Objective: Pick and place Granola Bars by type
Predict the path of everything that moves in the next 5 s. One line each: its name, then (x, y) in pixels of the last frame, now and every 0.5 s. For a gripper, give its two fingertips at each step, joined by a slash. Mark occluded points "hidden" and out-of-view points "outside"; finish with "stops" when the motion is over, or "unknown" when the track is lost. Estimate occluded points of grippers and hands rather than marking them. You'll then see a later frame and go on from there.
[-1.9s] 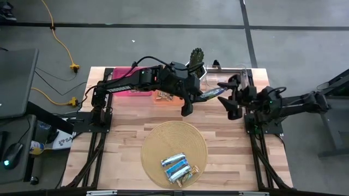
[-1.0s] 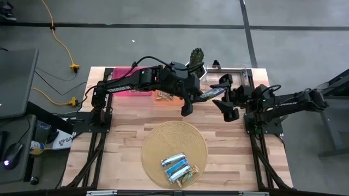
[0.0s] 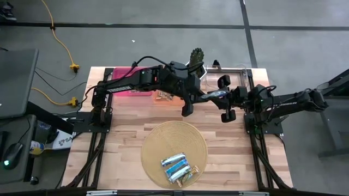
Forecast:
blue granola bar: (213, 95) (214, 95) (215, 95) (217, 93) (224, 85) (227, 79) (231, 72) (231, 70) (230, 71) hidden hidden
robot's left gripper: (207, 97)/(207, 100) (208, 96)/(207, 99) (207, 93)/(207, 97) (207, 91)/(207, 102) (200, 83)/(203, 93) (181, 69)/(183, 78) (164, 58)/(166, 69) (148, 68)/(150, 78) (133, 82)/(134, 88) (130, 83)/(129, 89) (131, 87)/(129, 92)
robot's right gripper: (209, 97)/(208, 94) (210, 96)/(209, 93) (210, 96)/(210, 93) (215, 93)/(214, 90) (220, 85)/(220, 82) (222, 79)/(223, 77) (225, 68)/(227, 67) (228, 64)/(230, 63) (226, 64)/(228, 63) (226, 64)/(228, 64) (225, 68)/(227, 69)

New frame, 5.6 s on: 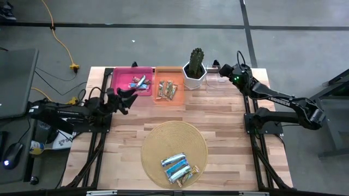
blue granola bar: hidden hidden (226, 77) (226, 79) (226, 81) (223, 84) stops
robot's left gripper: (136, 90)/(138, 95) (135, 88)/(138, 92) (129, 86)/(132, 90) (128, 86)/(131, 91) (129, 87)/(131, 92) (129, 87)/(131, 92) (130, 88)/(132, 93) (130, 88)/(132, 94) (132, 91)/(135, 97) stops
robot's right gripper: (226, 67)/(228, 68) (227, 70)/(228, 71) (228, 72)/(229, 73) (229, 74)/(230, 75) (228, 74)/(230, 76) (224, 69)/(229, 72) (213, 56)/(216, 54) (199, 79)/(200, 71) (192, 111)/(191, 101) (184, 146)/(181, 138) (175, 155)/(172, 147)

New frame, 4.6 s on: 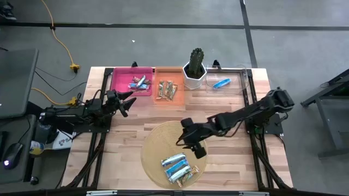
blue and white granola bar: (173, 160) (173, 160) (173, 160) (173, 160) (173, 160) (172, 160) (171, 158) (166, 159) (155, 157) (149, 149) (150, 138)
robot's right gripper: (182, 148)/(179, 140) (174, 155)/(171, 147) (178, 163)/(174, 155) (178, 163)/(174, 156) (176, 162)/(173, 155) (175, 162)/(172, 155) (174, 160)/(173, 156) (170, 160)/(169, 157) (158, 160)/(157, 157) (152, 150)/(151, 148) (156, 136)/(155, 134)

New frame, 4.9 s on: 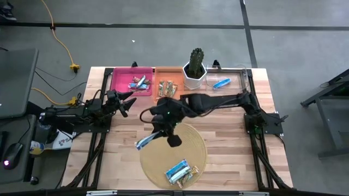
blue and white granola bar: (148, 140) (163, 127) (190, 110) (217, 100) (220, 99) (219, 88) (224, 78) (227, 76) (222, 77) (219, 76) (218, 77)
robot's right gripper: (154, 139)/(153, 137) (168, 127)/(167, 125) (199, 107)/(198, 105) (225, 100)/(224, 98) (222, 104)/(222, 103) (219, 91)/(220, 90) (224, 83)/(225, 82) (228, 78)/(230, 78) (221, 82)/(222, 82) (219, 80)/(221, 80) (220, 79)/(221, 79)

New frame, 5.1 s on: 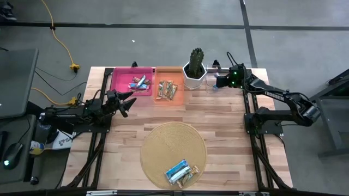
robot's right gripper: (219, 79)/(222, 79) (216, 77)/(220, 77) (215, 73)/(217, 73) (214, 88)/(215, 85) (215, 113)/(213, 108) (208, 127)/(206, 120) (202, 137)/(199, 130) (193, 154)/(189, 147) (189, 166)/(185, 159) (184, 168)/(180, 162) (180, 167)/(177, 160)

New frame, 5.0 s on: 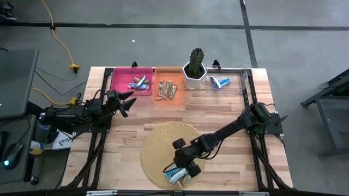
light blue granola bar: (177, 168) (176, 168) (176, 169) (175, 169) (174, 168) (173, 168) (171, 165) (167, 159) (167, 147) (183, 127) (200, 115)
robot's right gripper: (180, 167)/(177, 160) (182, 168)/(178, 161) (181, 169)/(177, 163) (180, 169)/(177, 163) (181, 171)/(177, 165) (179, 168)/(177, 163) (177, 162)/(176, 160) (171, 159)/(170, 157) (169, 150)/(168, 147) (187, 127)/(186, 123) (214, 114)/(213, 111)

